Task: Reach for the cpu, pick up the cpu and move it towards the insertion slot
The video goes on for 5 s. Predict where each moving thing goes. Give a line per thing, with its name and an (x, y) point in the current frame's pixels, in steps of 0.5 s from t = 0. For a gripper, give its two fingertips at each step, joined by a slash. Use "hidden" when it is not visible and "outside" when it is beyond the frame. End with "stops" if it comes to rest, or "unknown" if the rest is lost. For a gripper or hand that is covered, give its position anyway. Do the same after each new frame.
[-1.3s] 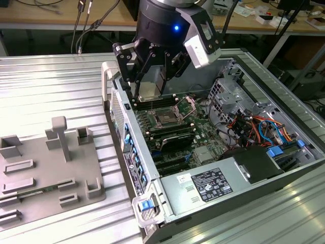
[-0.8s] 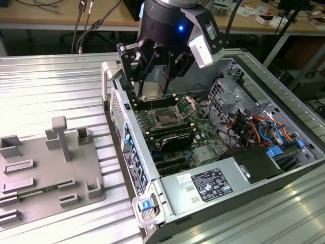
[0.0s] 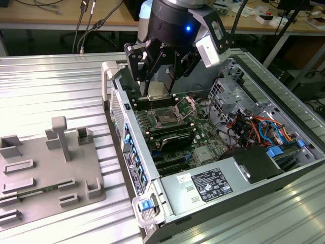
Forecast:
square silver CPU chip: (157, 89) (160, 89) (163, 88) (166, 88) (169, 87) (172, 87) (175, 86) (178, 85) (181, 84) (183, 84) (183, 83)
black two-finger gripper: (144, 95)/(169, 92) (147, 94)/(172, 91) (150, 94)/(175, 91) (153, 93)/(177, 90) (156, 93)/(180, 90) (159, 92)/(183, 89) (163, 91)/(186, 88) (166, 90)/(188, 88) (169, 90)/(191, 87) (172, 89)/(193, 86) (172, 88)/(193, 86)

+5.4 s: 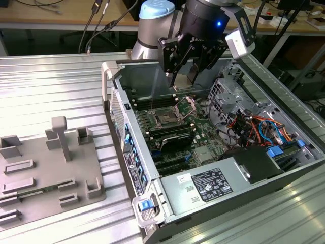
square silver CPU chip: (182, 82) (181, 79) (180, 77) (180, 75) (180, 73) (180, 71) (180, 70) (181, 68) (182, 66) (183, 64) (182, 63)
black two-finger gripper: (171, 87)/(192, 84) (170, 84)/(192, 81) (169, 81)/(191, 79) (169, 79)/(191, 77) (169, 78)/(190, 75) (169, 76)/(190, 73) (169, 74)/(190, 72) (170, 72)/(191, 70) (171, 70)/(192, 68) (171, 69)/(192, 67) (171, 67)/(192, 65)

